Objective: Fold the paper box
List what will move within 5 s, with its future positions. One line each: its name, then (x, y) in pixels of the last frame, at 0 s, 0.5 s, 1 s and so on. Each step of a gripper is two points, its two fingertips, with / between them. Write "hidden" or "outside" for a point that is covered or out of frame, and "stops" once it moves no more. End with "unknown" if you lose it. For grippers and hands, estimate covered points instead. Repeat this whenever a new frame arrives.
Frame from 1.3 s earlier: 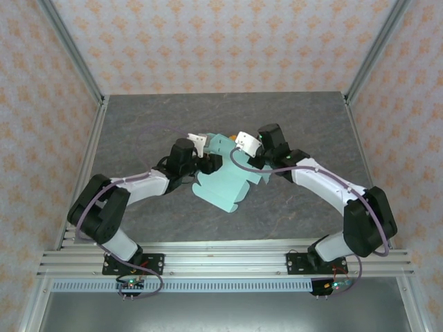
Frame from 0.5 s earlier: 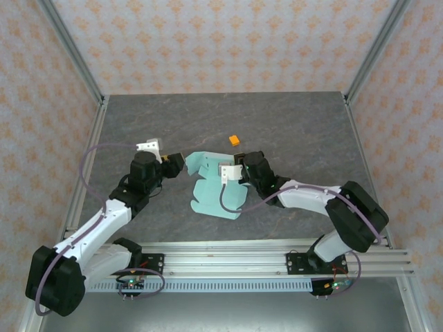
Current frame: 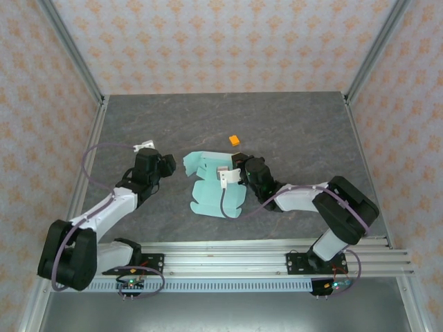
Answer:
mint green paper box: (218, 183) (219, 181) (220, 179) (222, 178) (224, 176) (226, 175) (226, 174) (223, 171) (224, 165) (224, 159) (224, 155)
robot's left gripper: (156, 162)/(169, 158) (161, 160)/(173, 156) (174, 162)/(183, 160) (181, 160)/(190, 159) (190, 160)/(199, 161) (191, 160)/(200, 161) (194, 159)/(202, 160) (168, 167)/(180, 165) (186, 175)/(198, 175) (199, 169)/(206, 169) (208, 167)/(209, 167)
robot's right gripper: (233, 155)/(233, 155) (236, 153)/(236, 153) (236, 152)/(236, 152) (235, 150)/(235, 150) (236, 148)/(236, 148) (237, 148)/(237, 148) (236, 146)/(236, 146) (238, 146)/(238, 146) (239, 141)/(239, 141) (248, 137)/(248, 137) (250, 139)/(250, 139)

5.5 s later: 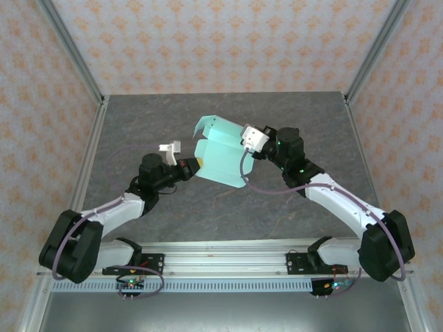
mint green paper box: (224, 150) (217, 147) (217, 147) (219, 150) (220, 148) (220, 147) (220, 152) (230, 173) (231, 178) (229, 176) (228, 174)
robot's left gripper: (202, 161)/(202, 161) (186, 157)/(192, 155) (187, 155)/(193, 155) (191, 154)/(194, 155) (195, 152)/(195, 152) (197, 150)/(197, 150) (181, 155)/(191, 153) (169, 166)/(182, 163) (171, 165)/(183, 163) (177, 158)/(189, 156) (182, 151)/(193, 151)
robot's right gripper: (249, 130)/(249, 130) (245, 131)/(245, 131) (246, 131)/(246, 131) (249, 131)/(249, 131) (249, 127)/(249, 127) (251, 122)/(251, 122) (250, 129)/(250, 129) (249, 149)/(249, 149) (246, 152)/(246, 152) (245, 150)/(245, 150) (242, 147)/(242, 146)

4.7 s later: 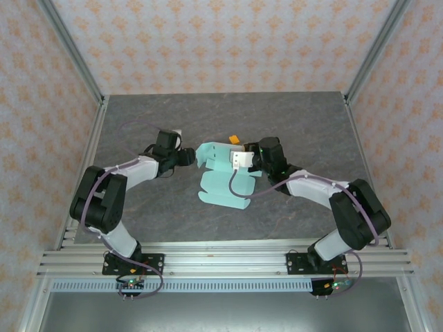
robot's left gripper: (179, 155)/(191, 154) (183, 152)/(193, 152) (188, 154)/(197, 155) (197, 160)/(206, 162) (201, 159)/(210, 161) (203, 158)/(213, 162) (205, 155)/(215, 159) (209, 152)/(218, 156) (211, 150)/(221, 155) stops

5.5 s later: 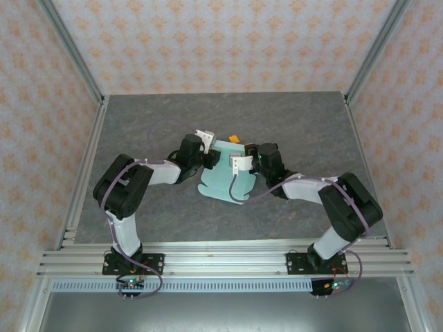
robot's left gripper: (212, 150)/(218, 152) (212, 150)/(216, 151) (212, 151)/(216, 151) (210, 152)/(215, 151) (206, 153)/(215, 152) (208, 154)/(214, 154) (209, 154)/(213, 154) (201, 158)/(212, 157) (200, 155)/(213, 155) (201, 154)/(212, 156) (208, 152)/(215, 153)

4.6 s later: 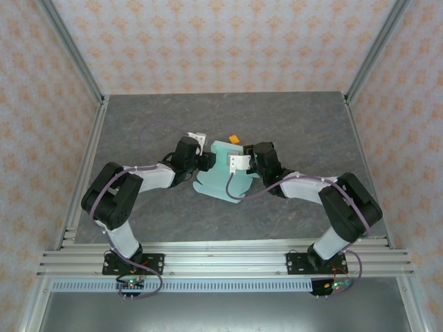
mint green paper box: (224, 171) (225, 170) (225, 170) (222, 168) (218, 165) (214, 165) stops
robot's left gripper: (203, 154)/(213, 155) (209, 151)/(216, 153) (214, 151)/(216, 152) (212, 152)/(214, 152) (204, 148)/(205, 148) (194, 151)/(195, 151) stops
robot's right gripper: (245, 148)/(245, 148) (245, 148)/(245, 148) (245, 148)/(245, 148) (245, 148)/(245, 146) (240, 154)/(244, 139) (232, 131)/(248, 120) (227, 138)/(243, 135) (224, 143)/(238, 142) (231, 141)/(250, 140) (232, 149)/(251, 151) (233, 142)/(251, 146)

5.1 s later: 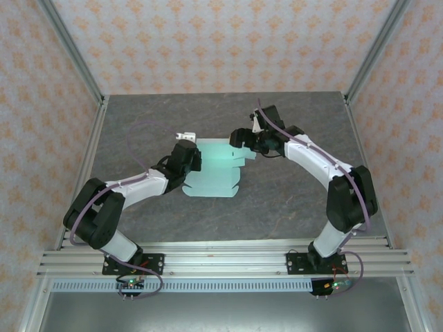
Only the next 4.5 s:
robot's right gripper: (233, 141)/(250, 145) (233, 143)/(249, 145) (229, 144)/(245, 143) (224, 148)/(240, 147) (221, 144)/(233, 147) (221, 143)/(231, 147) (231, 155)/(246, 159) (231, 164)/(247, 169) (228, 162)/(244, 166) (228, 161)/(239, 164)

